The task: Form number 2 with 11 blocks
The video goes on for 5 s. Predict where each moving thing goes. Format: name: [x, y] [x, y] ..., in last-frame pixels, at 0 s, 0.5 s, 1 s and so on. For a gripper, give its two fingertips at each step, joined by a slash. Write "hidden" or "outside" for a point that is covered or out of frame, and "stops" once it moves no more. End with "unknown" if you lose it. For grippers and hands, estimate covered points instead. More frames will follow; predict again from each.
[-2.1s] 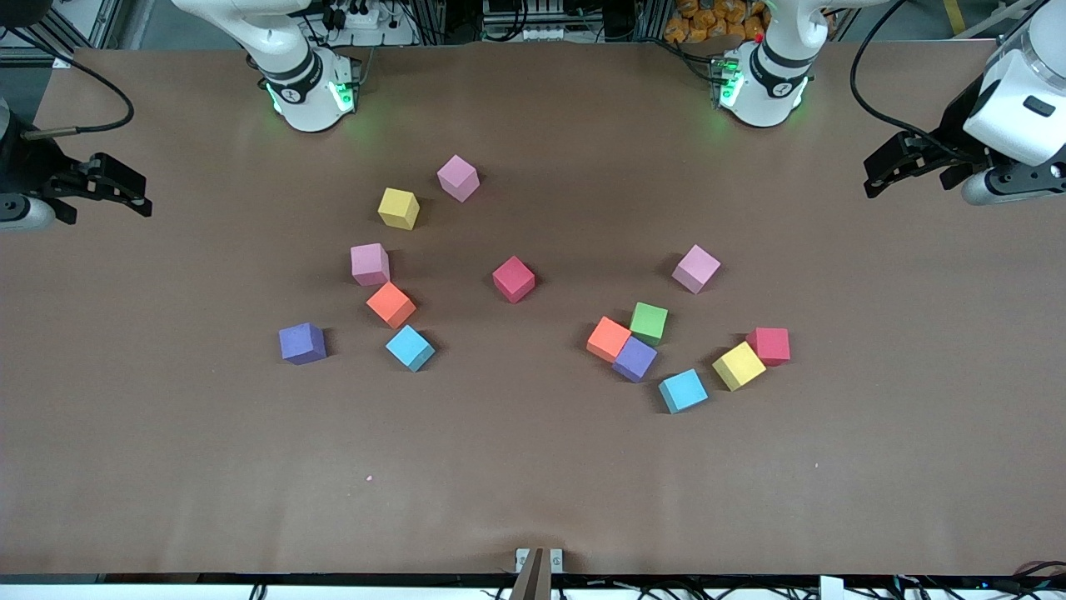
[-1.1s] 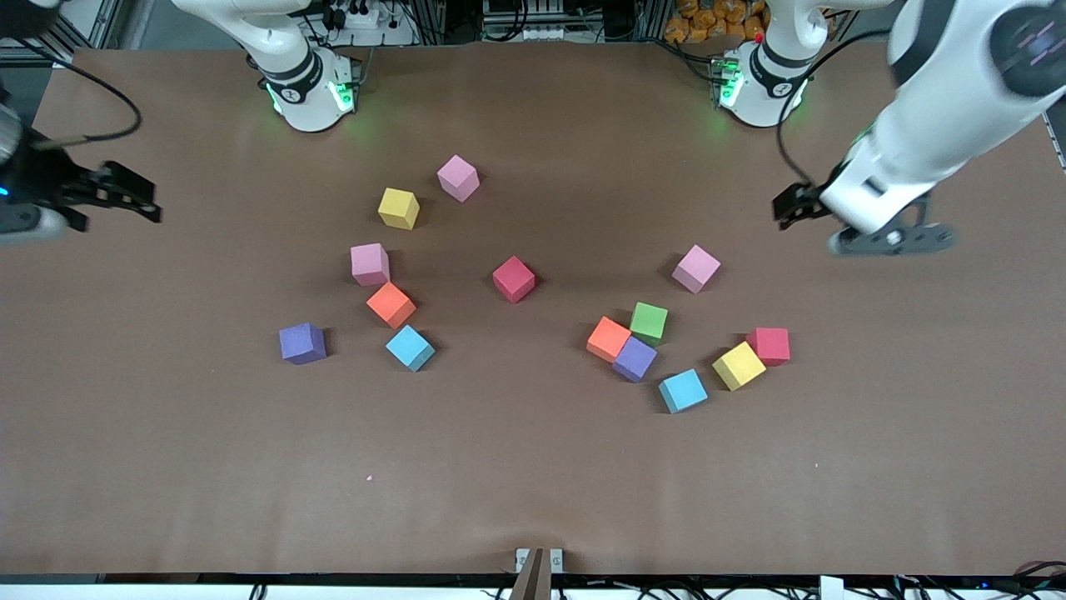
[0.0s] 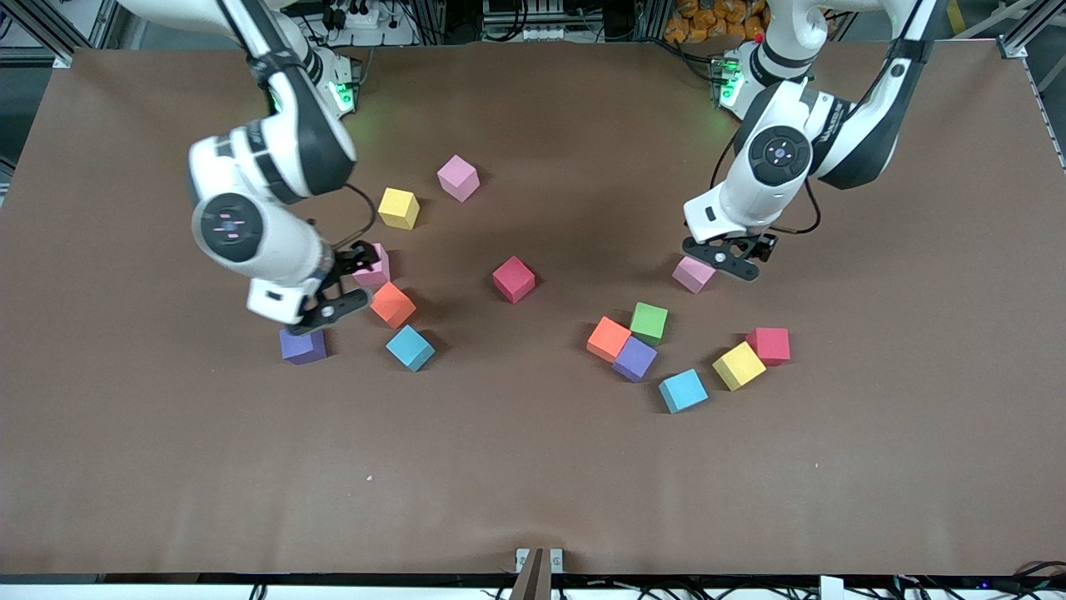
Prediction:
pink cube: [696, 268] [696, 268] [696, 268] [696, 268] [696, 268] hidden hidden hidden hidden [551, 180] hidden
orange cube: [390, 305] [390, 305] [390, 305] [390, 305] [390, 305] [390, 305] hidden hidden hidden [410, 289] [421, 280]
robot's left gripper: [699, 237]/[743, 257] [685, 248]/[724, 271] [682, 254]/[718, 278] [679, 257]/[715, 281] [678, 261]/[701, 276] [640, 245]/[665, 255] [582, 203]/[608, 205] [545, 180]/[570, 176] [538, 177]/[564, 175] [535, 183]/[566, 181] [544, 209]/[585, 203]
robot's right gripper: [324, 288]/[370, 266] [357, 288]/[397, 267] [360, 305]/[396, 276] [369, 312]/[401, 283] [373, 315]/[405, 287] [380, 315]/[403, 295] [373, 319]/[393, 299] [372, 321]/[387, 294] [375, 314]/[382, 284] [403, 301]/[406, 271] [410, 293]/[412, 263]

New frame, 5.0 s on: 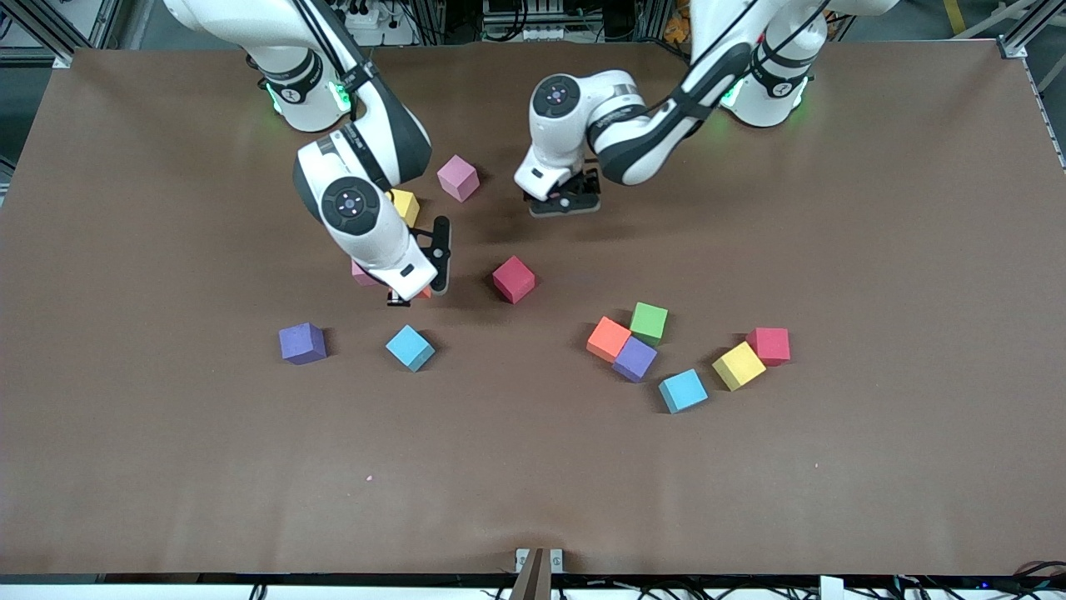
orange cube: [418, 283] [451, 248] [474, 220] [496, 194] [510, 180] [516, 178] stops
orange cube: [608, 340] [608, 340] [608, 340] [608, 340] [608, 340] [608, 340] [608, 340] [608, 340] [610, 342] [617, 328] [622, 284]
robot's left gripper: [541, 205]/[582, 200] [589, 255]/[632, 243] [635, 299]/[680, 288] [630, 336]/[667, 311] [606, 344]/[637, 311] [600, 350]/[625, 314] [602, 354]/[626, 316] [599, 354]/[621, 316] [600, 353]/[619, 320] [615, 352]/[626, 327] [615, 301]/[623, 277]
robot's right gripper: [408, 294]/[410, 265] [447, 258]/[449, 230] [476, 228]/[479, 202] [500, 199]/[504, 174] [506, 190]/[509, 167] [512, 188]/[514, 165] [515, 189]/[516, 166] [517, 191]/[519, 169] [520, 191]/[522, 168] [523, 193]/[526, 159] [509, 177]/[517, 140]

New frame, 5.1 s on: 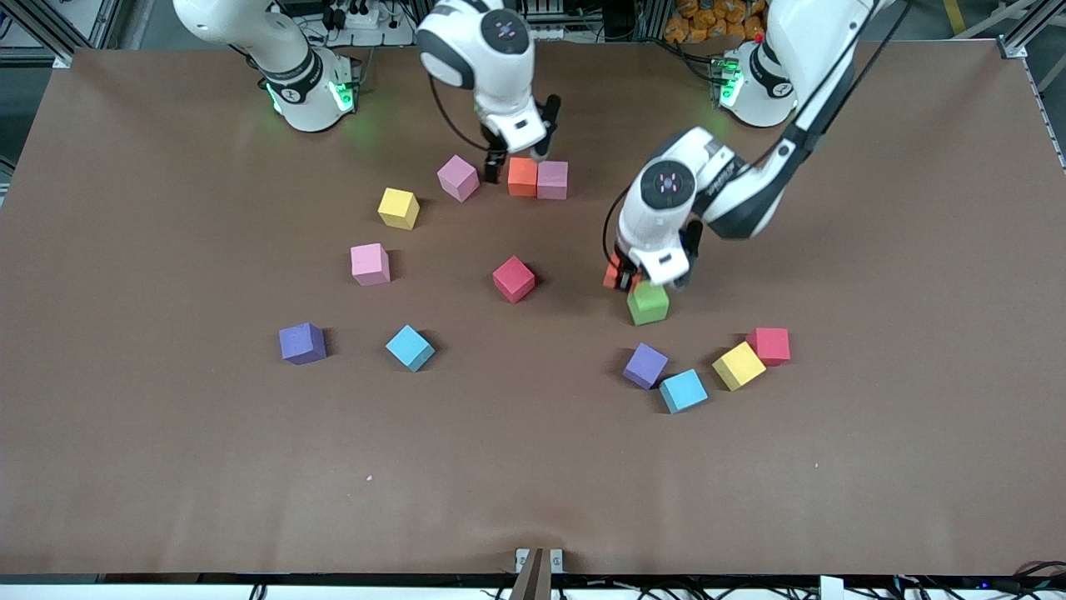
orange cube: [623, 272] [606, 224] [603, 204] [587, 194] [583, 190] [580, 183] stops
green cube: [648, 303] [646, 277] stops
pink cube: [458, 178] [458, 178] [458, 178] [458, 178] [458, 178] [458, 178] [461, 178] [461, 185] [475, 197] [498, 210] [510, 217]
robot's left gripper: [620, 283]/[626, 259] [599, 231]/[602, 207] [602, 215]/[603, 192] [585, 205]/[584, 182] [582, 201]/[581, 179] [578, 194]/[578, 172] [578, 191]/[578, 166] [581, 194]/[582, 156] [593, 216]/[596, 177] [627, 259]/[642, 219] [628, 277]/[660, 247]
robot's right gripper: [494, 180]/[504, 143] [442, 192]/[463, 158] [436, 192]/[462, 161] [440, 190]/[465, 160] [446, 191]/[471, 162] [444, 193]/[469, 164] [451, 186]/[467, 168] [450, 189]/[467, 172] [445, 205]/[467, 189] [469, 212]/[493, 202] [524, 216]/[549, 210]

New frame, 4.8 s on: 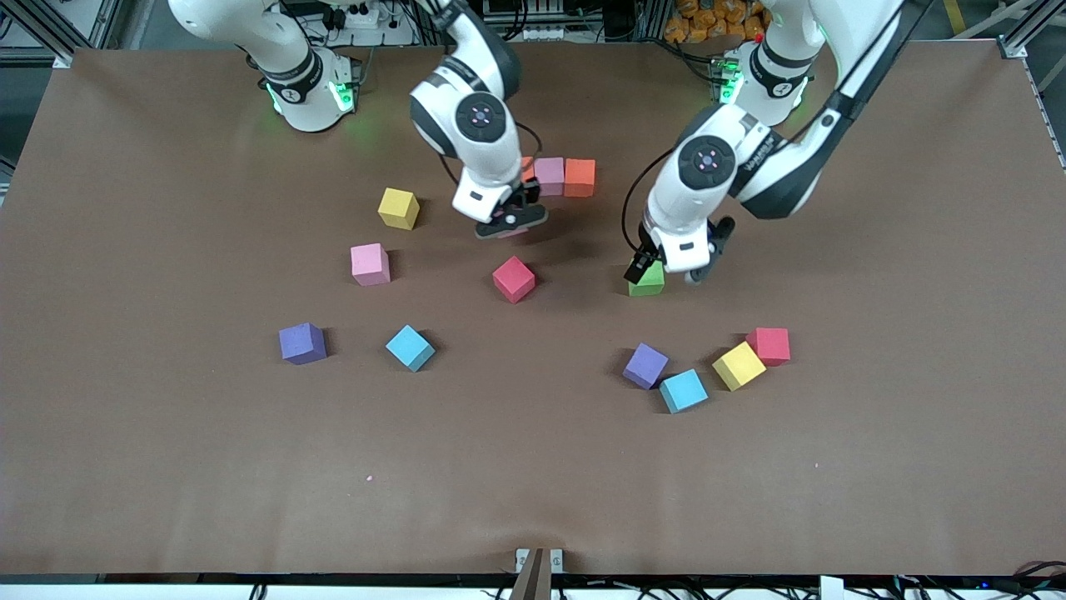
pink cube: [510, 217] hidden hidden hidden hidden hidden hidden hidden [580, 200] stops
robot's left gripper: [633, 276]/[656, 239] [626, 269]/[665, 248] [631, 266]/[674, 257] [634, 274]/[677, 266] [629, 277]/[672, 270] [630, 278]/[671, 270] [630, 279]/[665, 273] [632, 280]/[658, 276] [613, 272]/[639, 268] [586, 256]/[611, 253] [577, 248]/[603, 246]
robot's right gripper: [496, 218]/[520, 210] [549, 212]/[574, 208] [564, 212]/[588, 209] [564, 206]/[588, 203] [566, 204]/[590, 202] [567, 201]/[591, 199] [560, 197]/[599, 193] [558, 201]/[600, 197] [512, 246]/[557, 239] [457, 286]/[504, 279] [429, 303]/[476, 295]

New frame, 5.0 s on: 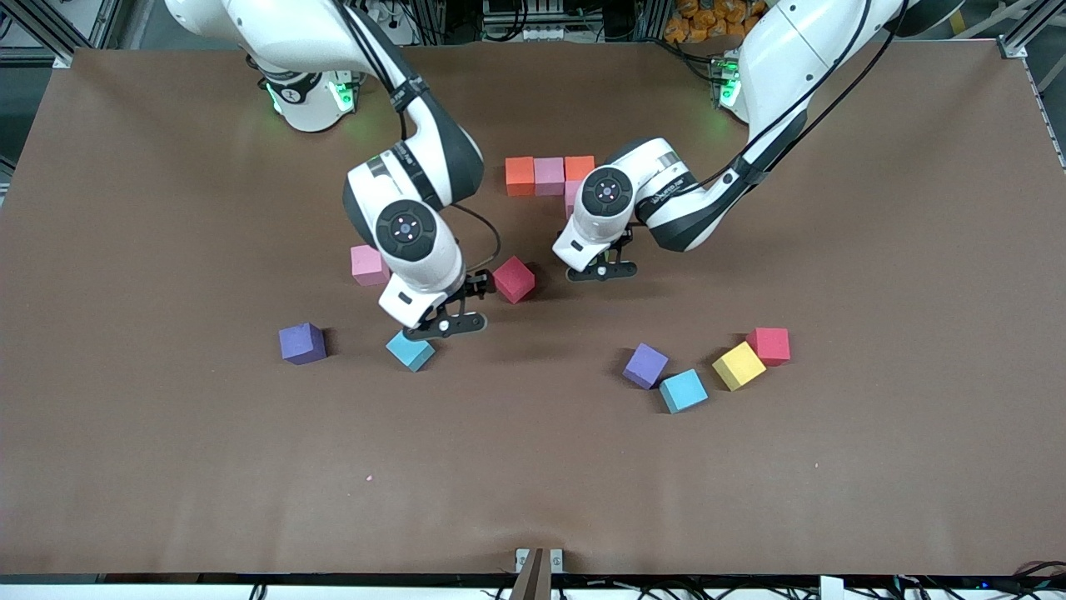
robot's left gripper: [578, 249]/[604, 246] [567, 243]/[593, 239] [568, 239]/[594, 235] [568, 237]/[594, 233] [567, 231]/[592, 228] [563, 230]/[602, 224] [568, 246]/[609, 235] [611, 297]/[652, 277] [635, 346]/[673, 320] [632, 377]/[667, 346] [641, 387]/[669, 352]
robot's right gripper: [431, 302]/[478, 294] [427, 303]/[475, 295] [426, 303]/[474, 296] [426, 303]/[474, 296] [426, 303]/[474, 296] [426, 303]/[474, 296] [426, 303]/[474, 296] [429, 309]/[476, 302] [419, 326]/[464, 313] [400, 343]/[443, 323] [388, 362]/[425, 333]

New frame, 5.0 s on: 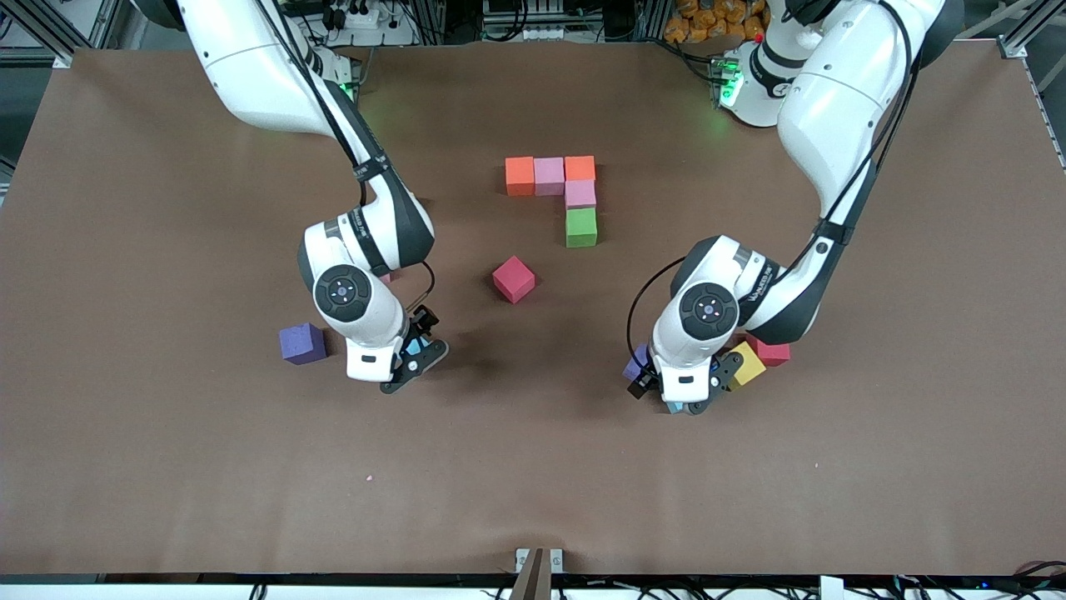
purple cube: [645, 365] [645, 365] [645, 365] [632, 357] [598, 329] [563, 283] [544, 240] [542, 224] stops
light blue cube: [410, 347] [410, 347] [410, 347] [410, 347] [410, 347] [410, 347] [409, 346] [408, 345] hidden hidden [440, 252]
robot's left gripper: [641, 387]/[670, 353] [638, 384]/[664, 348] [637, 378]/[658, 349] [627, 372]/[638, 349] [592, 341]/[598, 315] [555, 295]/[555, 269] [540, 244]/[537, 220] [541, 236]/[539, 212] stops
robot's right gripper: [388, 362]/[425, 333] [388, 370]/[421, 337] [388, 371]/[420, 337] [390, 366]/[421, 333] [391, 367]/[422, 334] [392, 367]/[422, 335] [398, 363]/[417, 344] [401, 359]/[420, 338] [412, 324]/[425, 299] [424, 285]/[434, 259] [434, 262]/[440, 236]

